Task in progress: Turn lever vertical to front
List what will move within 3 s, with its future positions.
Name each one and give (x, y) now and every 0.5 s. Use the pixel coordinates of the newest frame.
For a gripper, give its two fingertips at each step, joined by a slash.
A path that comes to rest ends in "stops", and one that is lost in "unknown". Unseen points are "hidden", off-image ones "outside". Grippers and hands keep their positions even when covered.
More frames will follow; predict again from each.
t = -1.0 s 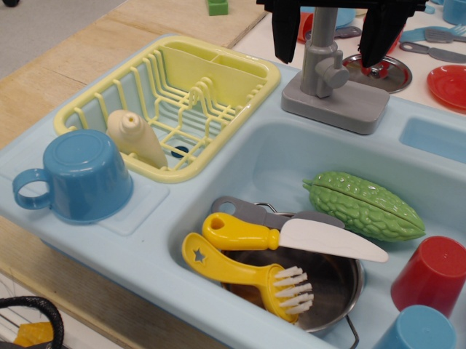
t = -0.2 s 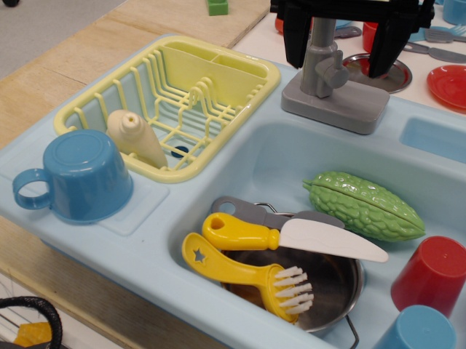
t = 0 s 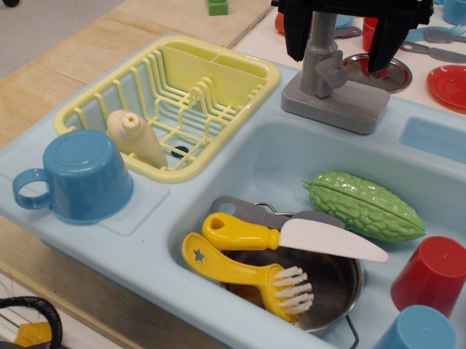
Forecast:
black robot gripper: (297, 60)/(374, 71) (319, 53)/(378, 63) (339, 54)/(353, 56) (350, 83)/(363, 84) (325, 79)/(336, 81) (311, 84)/(322, 85) (296, 100)/(307, 100)

